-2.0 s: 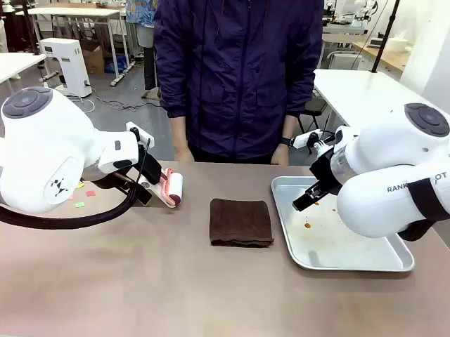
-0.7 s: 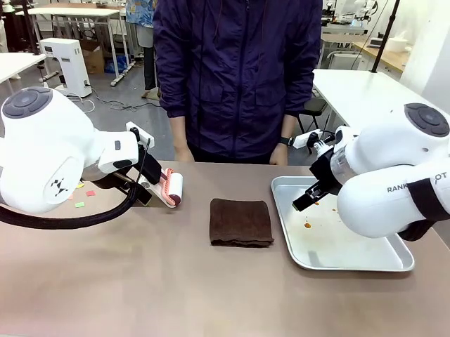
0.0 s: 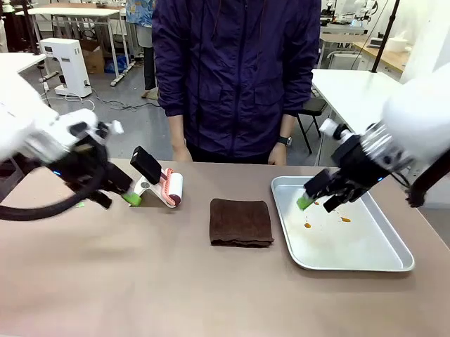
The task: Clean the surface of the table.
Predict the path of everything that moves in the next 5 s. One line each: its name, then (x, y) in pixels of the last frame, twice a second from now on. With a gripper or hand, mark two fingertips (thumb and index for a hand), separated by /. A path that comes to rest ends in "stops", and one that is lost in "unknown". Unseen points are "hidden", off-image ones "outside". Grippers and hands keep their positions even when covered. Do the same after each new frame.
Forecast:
robot's left gripper: (138, 205)/(113, 207) (45, 151)/(37, 171) outside/(2, 180) (3, 147)/(7, 179) (0, 147)/(6, 180) (29, 136)/(29, 166) (105, 149)/(90, 168) (124, 160)/(105, 177) (114, 160)/(95, 178) (119, 159)/(99, 177) (137, 155)/(116, 173)
robot's right gripper: (325, 210)/(300, 206) (368, 159)/(362, 129) outside outside outside (416, 165)/(413, 138) (335, 164)/(317, 149) (285, 190)/(256, 178) (278, 209)/(248, 197) (277, 211)/(247, 199) (270, 215)/(241, 210)

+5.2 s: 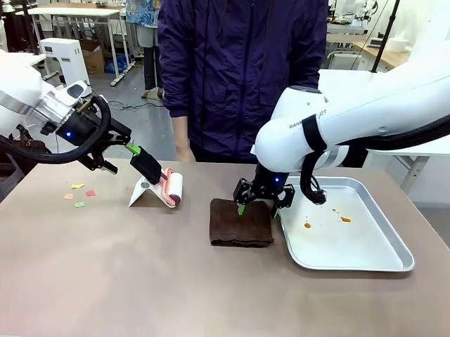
lint roller: (160, 177) (160, 177) (160, 177) (160, 177) (162, 175) (164, 173) (161, 164) (123, 152) (43, 146) (14, 164) (3, 163)
brown towel: (240, 223) (240, 223) (240, 223) (240, 223) (238, 223) (236, 223) (235, 209) (259, 189) (312, 185) (375, 186) (417, 215)
robot's left gripper: (139, 154)/(118, 172) (147, 155)/(126, 171) (154, 158)/(134, 172) (153, 160)/(140, 170) (150, 164)/(145, 167) (150, 163)/(145, 167) (151, 154)/(147, 158) (106, 136)/(106, 143) (2, 141)/(5, 149) outside outside
robot's right gripper: (271, 217)/(241, 212) (269, 223)/(239, 217) (270, 224)/(239, 219) (256, 226)/(249, 224) (255, 224)/(248, 223) (253, 224)/(250, 224) (241, 209)/(238, 207) (249, 169)/(248, 166) (318, 173)/(318, 170) (392, 166)/(392, 162) (436, 213)/(437, 210)

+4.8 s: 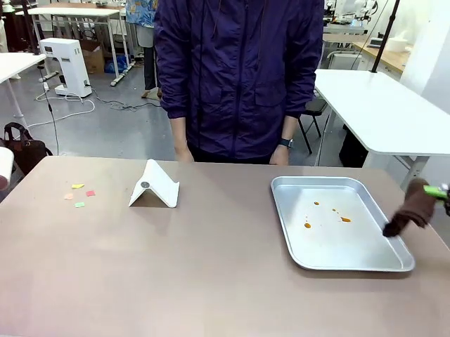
lint roller: (4, 167) (2, 157) stops
brown towel: (413, 207) (423, 227) (423, 229) (423, 229) (423, 229) (423, 229) (413, 226) (390, 215) (372, 209) (357, 211) (340, 213)
hand on the left: (193, 164)/(188, 173) (193, 164)/(188, 173) (193, 164)/(187, 173) (192, 164)/(186, 173) (192, 165)/(186, 174) (192, 164)/(186, 174) (192, 164)/(185, 173) (191, 164)/(185, 173) (189, 164)/(184, 173) (183, 164)/(178, 173) (175, 164)/(169, 173)
hand on the right: (270, 166)/(276, 176) (270, 166)/(276, 176) (270, 165)/(275, 173) (271, 161)/(275, 166) (295, 137)/(311, 151) (299, 134)/(325, 153) (299, 133)/(329, 153) (297, 132)/(326, 153) (294, 132)/(321, 153) (287, 139)/(309, 156) (277, 150)/(292, 160)
robot's right gripper: (425, 198)/(425, 194) (436, 216)/(437, 213) (436, 217)/(437, 214) (436, 217)/(437, 214) (436, 217)/(437, 214) (436, 217)/(437, 214) (431, 217)/(432, 214) (394, 201)/(394, 199) (381, 195)/(378, 194) (358, 202)/(356, 201) (324, 205)/(322, 203)

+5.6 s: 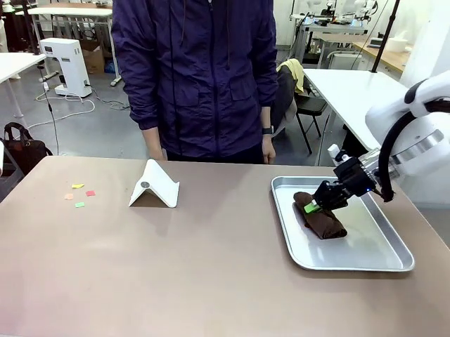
lint roller: (1, 157) (1, 157) (1, 157) (1, 157) (1, 157) (1, 157) (1, 157) (1, 157) (1, 157) (1, 157) (9, 171)
brown towel: (320, 216) (317, 224) (322, 221) (331, 214) (341, 201) (362, 180) (399, 194) stops
hand on the left: (165, 164)/(159, 173) (165, 166)/(160, 176) (186, 163)/(181, 171) (208, 161)/(202, 168) (216, 161)/(209, 167) (207, 161)/(201, 169) (200, 162)/(193, 171) (196, 164)/(190, 173) stops
hand on the right: (266, 163)/(271, 166) (266, 167)/(272, 174) (268, 164)/(273, 169) (263, 162)/(268, 168) (259, 161)/(263, 169) (265, 163)/(269, 172) (268, 165)/(273, 174) stops
robot's right gripper: (307, 213)/(305, 212) (307, 228)/(306, 227) (312, 224)/(310, 223) (323, 209)/(321, 207) (337, 189)/(336, 187) (364, 161)/(365, 158) (412, 179)/(414, 176) (407, 178)/(409, 175) stops

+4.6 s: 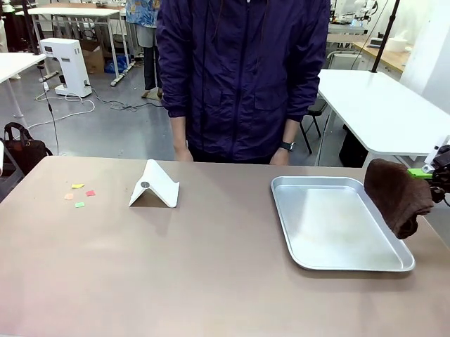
lint roller: (1, 157) (11, 174) (23, 187) (27, 193) (34, 193) (58, 187) (84, 180) (74, 160) (33, 156) (8, 168) (2, 178)
yellow paper scrap: (78, 186) (78, 186) (78, 186) (78, 186) (78, 186) (86, 179) (101, 168) (97, 144) (50, 135) (15, 149) (1, 167)
red paper scrap: (90, 193) (90, 193) (90, 193) (90, 193) (90, 193) hidden hidden (91, 157) (34, 150) hidden hidden
green paper scrap: (79, 204) (79, 204) (79, 204) (79, 204) (79, 204) (92, 196) (112, 185) (106, 164) (46, 163) (7, 178) (1, 188)
robot's left gripper: outside outside outside outside (3, 191)/(0, 197) (38, 185)/(35, 191) (66, 179)/(63, 184) (60, 161)/(59, 167) outside outside outside

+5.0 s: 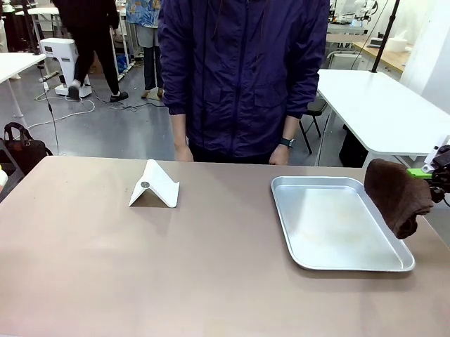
lint roller: (2, 178) (2, 177) (2, 177) (13, 166) (50, 141) (130, 132) (150, 150) (157, 159) (161, 162) (162, 164) (163, 166)
brown towel: (397, 196) (397, 196) (397, 196) (370, 183) (301, 161) (232, 176) (221, 208) (229, 214) (236, 214) stops
yellow paper scrap: (1, 167) (1, 167) (1, 166) (25, 150) (90, 121) (168, 133) (173, 149) (177, 158) (180, 161) stops
red paper scrap: hidden hidden hidden hidden hidden (155, 143) (165, 158) (170, 166) (173, 169) stops
green paper scrap: (1, 188) (1, 188) (1, 187) (17, 176) (69, 156) (163, 161) (172, 168) hidden hidden hidden hidden
robot's left gripper: outside outside outside outside outside (111, 115)/(105, 122) (139, 136)/(133, 140) (148, 143)/(141, 146) (150, 147)/(144, 150) (151, 147)/(144, 150) (154, 147)/(147, 151)
robot's right gripper: (407, 178)/(409, 175) (407, 178)/(409, 175) (407, 178)/(409, 175) (399, 175)/(401, 172) (305, 137)/(306, 134) (232, 162)/(231, 159) (221, 196)/(220, 193) (238, 200)/(236, 198) (246, 206)/(244, 204) stops

